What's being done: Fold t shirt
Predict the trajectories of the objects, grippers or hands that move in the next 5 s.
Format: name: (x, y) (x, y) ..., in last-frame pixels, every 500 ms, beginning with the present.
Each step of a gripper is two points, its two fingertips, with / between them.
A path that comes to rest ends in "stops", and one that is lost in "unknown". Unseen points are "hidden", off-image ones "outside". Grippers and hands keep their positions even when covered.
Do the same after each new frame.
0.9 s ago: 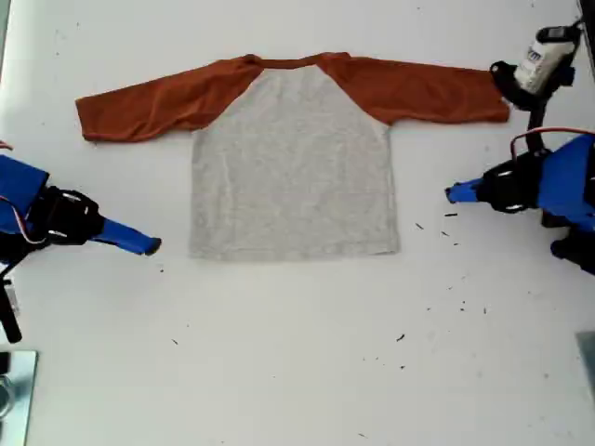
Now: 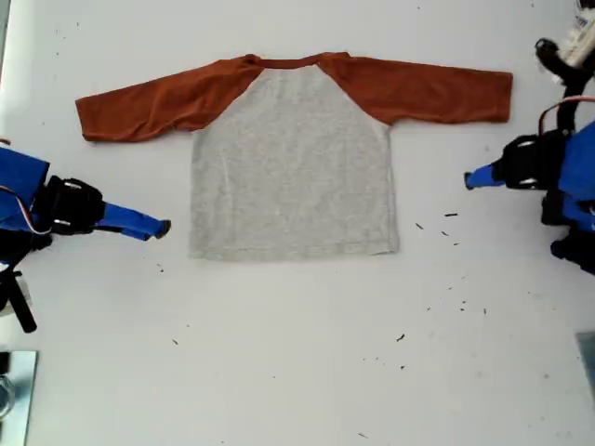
gray shirt with rust sleeves: (294, 147) (294, 147) (303, 147) (311, 148) (301, 149) (293, 150) (293, 150) (293, 150) (293, 150) (291, 150) (304, 161)
robot's left gripper: (153, 238)/(164, 237) (148, 245)/(148, 245) (148, 245)/(148, 245) (149, 242)/(149, 242) (149, 242)/(149, 242) (151, 237)/(152, 237) (140, 225)/(141, 225) (128, 127)/(136, 122) (104, 127)/(133, 102) (112, 111)/(114, 109) (195, 93)/(195, 92)
robot's right gripper: (480, 180)/(476, 179) (537, 57)/(493, 55) (528, 94)/(495, 92) (528, 80)/(523, 80) (328, 153)/(317, 159) (425, 137)/(413, 139) (464, 190)/(460, 190) stops

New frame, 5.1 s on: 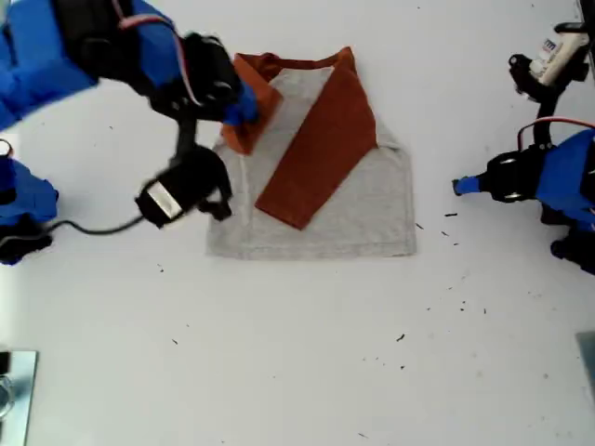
gray shirt with rust sleeves: (310, 164) (310, 166) (311, 166) (311, 166) (311, 166) (311, 166) (311, 166) (303, 246) (281, 168) (274, 144) (274, 143)
robot's left gripper: (248, 121)/(249, 121) (269, 119)/(283, 117) (154, 169)/(154, 169) (155, 181)/(166, 177) (195, 247)/(217, 248) (208, 242)/(228, 242) (224, 242)/(224, 242) (198, 322)/(198, 322) (191, 157)/(192, 157) (162, 153)/(171, 143) (159, 212)/(161, 210)
robot's right gripper: (463, 187)/(460, 188) (463, 188)/(460, 188) (463, 188)/(460, 188) (475, 183)/(456, 184) (431, 205)/(390, 214) (420, 228)/(389, 233) (399, 237)/(395, 238) (410, 288)/(407, 291) (388, 142)/(382, 141) (456, 148)/(427, 136) (454, 190)/(426, 184)

